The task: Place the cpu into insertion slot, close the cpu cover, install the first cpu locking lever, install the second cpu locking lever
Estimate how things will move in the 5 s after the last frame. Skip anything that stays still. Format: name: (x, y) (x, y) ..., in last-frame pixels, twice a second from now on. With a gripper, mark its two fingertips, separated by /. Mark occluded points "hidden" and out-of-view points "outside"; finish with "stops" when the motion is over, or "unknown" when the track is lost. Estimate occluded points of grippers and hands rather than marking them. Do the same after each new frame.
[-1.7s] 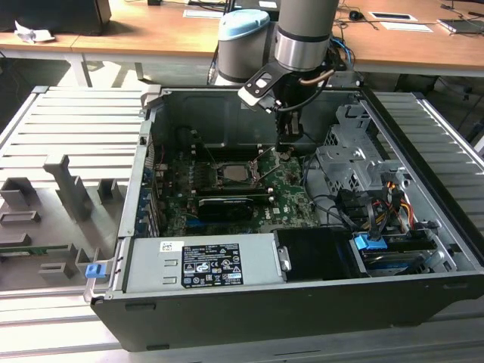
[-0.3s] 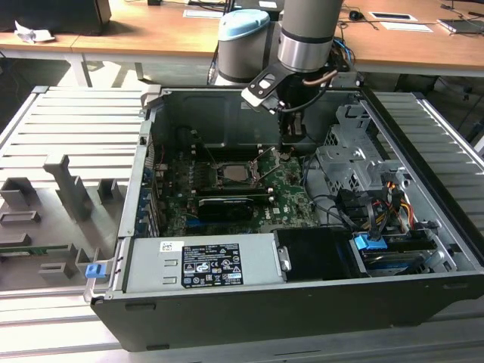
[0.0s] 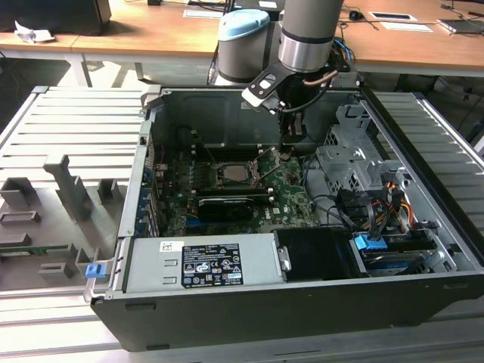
gripper: (284, 154)/(284, 153) (285, 154)/(285, 154) (286, 154)/(286, 154) (286, 157)/(286, 157) (286, 158)/(286, 158) (282, 158)/(282, 158) (280, 158)/(280, 158) (278, 158)/(278, 158) stops

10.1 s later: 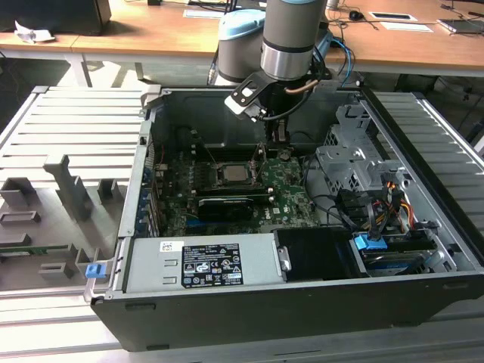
metal cpu socket cover: (258, 160) (257, 160) (256, 160) (256, 160) (244, 168) (237, 173) stops
gripper: (270, 159)/(270, 159) (269, 159)/(269, 159) (267, 159)/(267, 159) (266, 159)/(266, 159) (258, 159)/(258, 159) (253, 160)/(253, 160) (250, 163)/(250, 163) (242, 166)/(242, 165) (238, 166)/(238, 166) (236, 166)/(236, 166) (234, 166)/(234, 166)

